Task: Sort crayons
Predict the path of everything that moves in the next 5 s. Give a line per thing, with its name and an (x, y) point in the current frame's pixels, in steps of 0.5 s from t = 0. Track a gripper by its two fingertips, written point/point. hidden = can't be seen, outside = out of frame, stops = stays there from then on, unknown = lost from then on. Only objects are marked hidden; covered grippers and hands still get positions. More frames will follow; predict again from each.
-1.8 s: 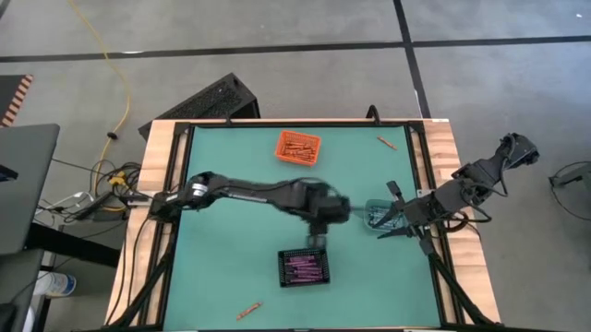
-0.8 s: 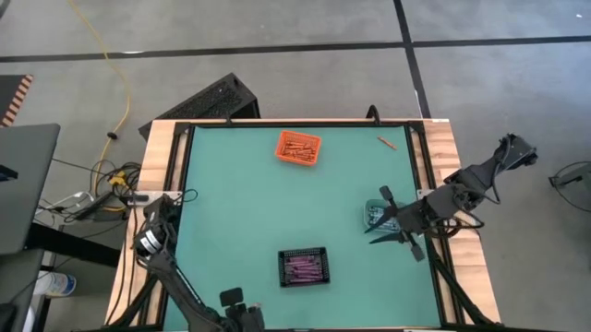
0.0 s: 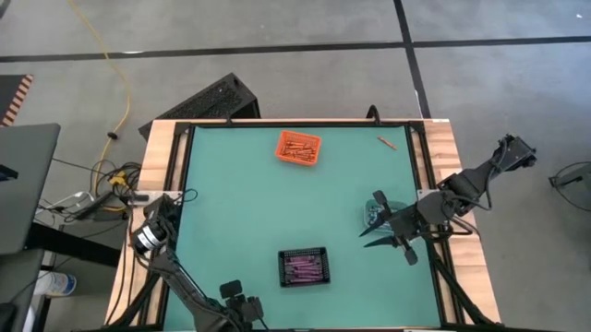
robot's left gripper: (247, 307)/(249, 316) (243, 305)/(243, 306) (266, 255)/(266, 256) (295, 168)/(295, 169) (297, 145)/(298, 145) (294, 141)/(295, 146) (280, 129)/(281, 135) (251, 157)/(252, 161) (229, 167)/(229, 170) (223, 166)/(224, 169) (219, 153)/(221, 156)
robot's right gripper: (365, 246)/(361, 237) (364, 245)/(359, 236) (364, 245)/(359, 236) (365, 244)/(361, 235) (363, 241)/(359, 232) (355, 225)/(352, 216) (341, 174)/(342, 167) (362, 146)/(366, 142) (374, 140)/(378, 136) (384, 140)/(388, 137) (382, 146)/(386, 143)

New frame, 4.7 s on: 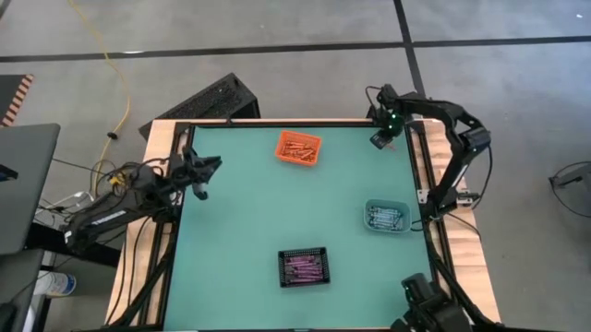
orange crayon: (387, 143) (387, 143) (387, 143) (382, 141) hidden hidden hidden (298, 147) stops
robot's right gripper: (383, 142)/(387, 139) (382, 147)/(385, 144) (381, 147)/(382, 147) (378, 140)/(378, 140) (321, 146)/(321, 146) (296, 145)/(296, 144) (296, 147)/(297, 143) (311, 155)/(312, 150) (356, 233)/(356, 228) (317, 202)/(318, 197) (304, 178)/(305, 173)

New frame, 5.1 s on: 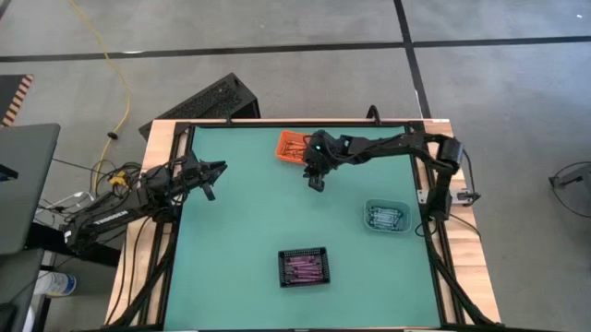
robot's right gripper: (303, 175)/(305, 171) (308, 168)/(309, 164) (321, 232)/(320, 227) (339, 236)/(338, 230) (354, 204)/(353, 199) (364, 191)/(365, 185) (370, 186)/(370, 181) stops

